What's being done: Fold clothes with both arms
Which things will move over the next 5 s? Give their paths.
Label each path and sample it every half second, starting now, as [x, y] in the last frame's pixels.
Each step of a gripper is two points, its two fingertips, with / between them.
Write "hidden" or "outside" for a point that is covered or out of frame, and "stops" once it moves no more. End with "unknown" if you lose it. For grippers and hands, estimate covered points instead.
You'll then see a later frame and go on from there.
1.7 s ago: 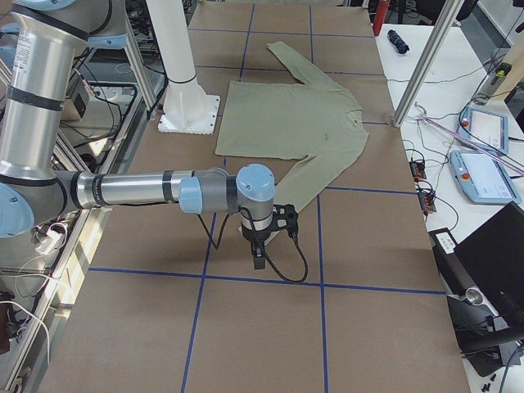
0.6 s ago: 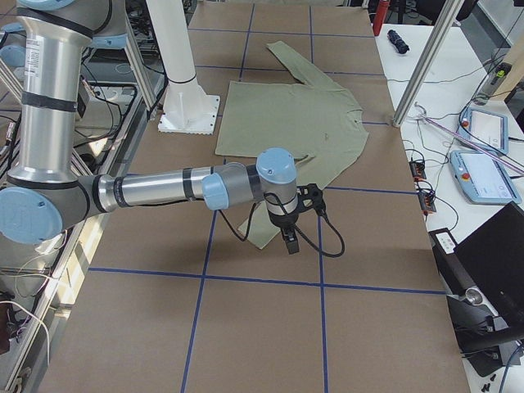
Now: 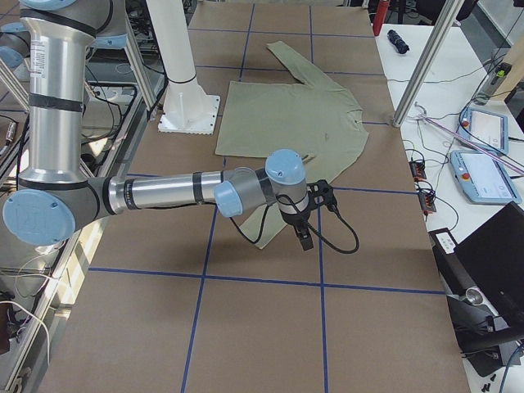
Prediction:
robot's right gripper: [296, 221]/[306, 246] [286, 211]/[289, 234] [271, 226]/[273, 246] [265, 230]/[268, 247] [263, 233]/[265, 249] [261, 235]/[263, 249] [260, 237]/[262, 248] [263, 237]/[263, 238] [269, 218]/[269, 219] [291, 180]/[291, 180] [314, 123]/[314, 123]

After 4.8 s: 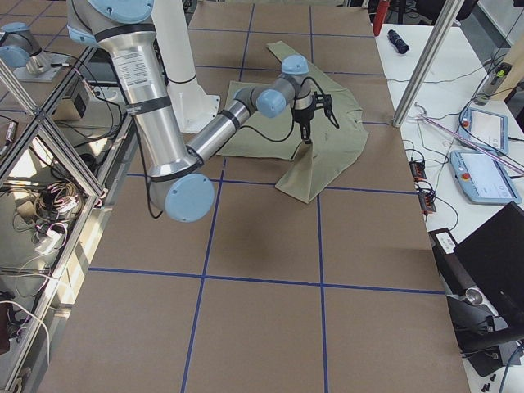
robot's left gripper: outside outside outside outside outside outside outside outside [296, 3]/[290, 10] [281, 25]/[273, 32] [273, 37]/[265, 43]
robot's right gripper: [308, 143]/[308, 143] [323, 92]/[323, 93] [323, 66]/[323, 66] [308, 71]/[308, 71] [309, 69]/[309, 69] [315, 66]/[313, 71] [321, 58]/[318, 69] [335, 77]/[336, 89] [338, 126]/[345, 142] [324, 166]/[332, 185] [320, 169]/[329, 189]

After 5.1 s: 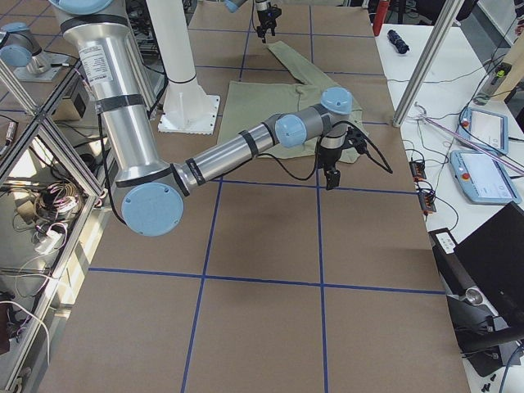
robot's left gripper: [272, 38]/[264, 45] [271, 42]/[265, 47] [270, 44]/[265, 48] [268, 47]/[267, 48] [270, 48]/[270, 48] [298, 42]/[298, 42] [327, 43]/[327, 43] [333, 60]/[333, 60] [307, 95]/[307, 95] [292, 113]/[292, 113] [295, 112]/[286, 114]

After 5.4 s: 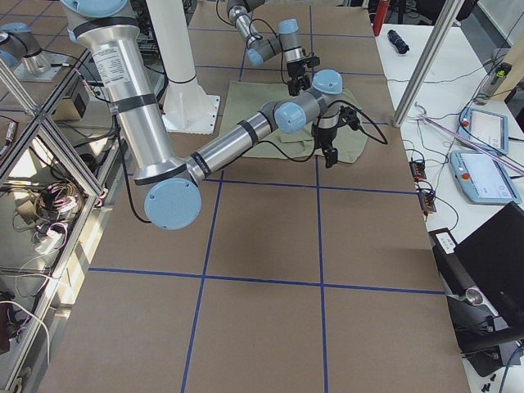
robot's left gripper: [307, 100]/[298, 105] [321, 67]/[313, 74] [324, 47]/[314, 53] stops
robot's right gripper: [318, 149]/[328, 166] [311, 124]/[317, 139] [305, 115]/[309, 127] [302, 118]/[305, 126] [299, 124]/[302, 130] [298, 127]/[300, 132] [297, 128]/[298, 131] [298, 130]/[298, 130] [296, 132]/[296, 132] [299, 143]/[299, 143] [305, 146]/[305, 146]

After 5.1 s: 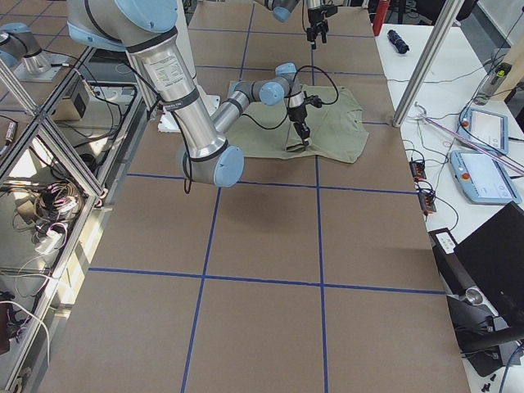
robot's left gripper: [323, 45]/[314, 51] [322, 45]/[313, 51] [300, 47]/[294, 51] [270, 51]/[269, 54] [245, 73]/[247, 75] [234, 81]/[236, 84] [231, 83]/[233, 85] stops
robot's right gripper: [306, 146]/[306, 146] [301, 133]/[306, 140] [278, 118]/[277, 133] [247, 122]/[241, 140] [238, 126]/[230, 143] [238, 125]/[230, 142] [238, 125]/[230, 142] [238, 126]/[229, 143] [230, 132]/[221, 146] [226, 140]/[218, 151] [226, 143]/[217, 154]

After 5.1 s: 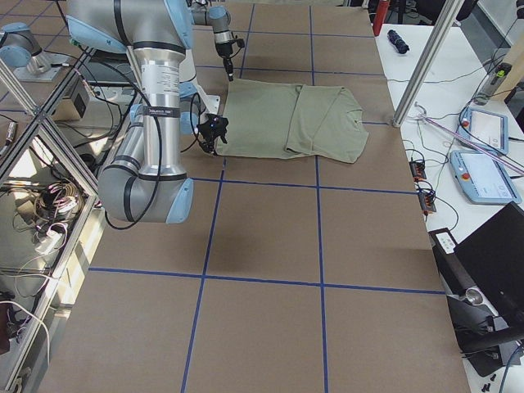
olive green long-sleeve shirt: [293, 122] [293, 122] [293, 122] [293, 121] [292, 119] [293, 117] [300, 119] [306, 120] stops
robot's left gripper: [231, 82]/[231, 82] [231, 82]/[231, 82] [231, 82]/[231, 82] [229, 75]/[229, 75] [224, 41]/[224, 41] [260, 50]/[260, 50] [300, 50]/[300, 50] [317, 61]/[317, 61] [327, 72]/[327, 73] [328, 74]/[328, 74] [326, 73]/[326, 78]
robot's right gripper: [225, 144]/[217, 155] [223, 148]/[216, 157] [222, 149]/[220, 151] [224, 141]/[223, 141] [222, 116]/[222, 116] [261, 113]/[260, 113] [296, 121]/[295, 121] [318, 126]/[317, 126] [335, 137]/[335, 137] [341, 142]/[340, 143] [341, 140]/[339, 146]

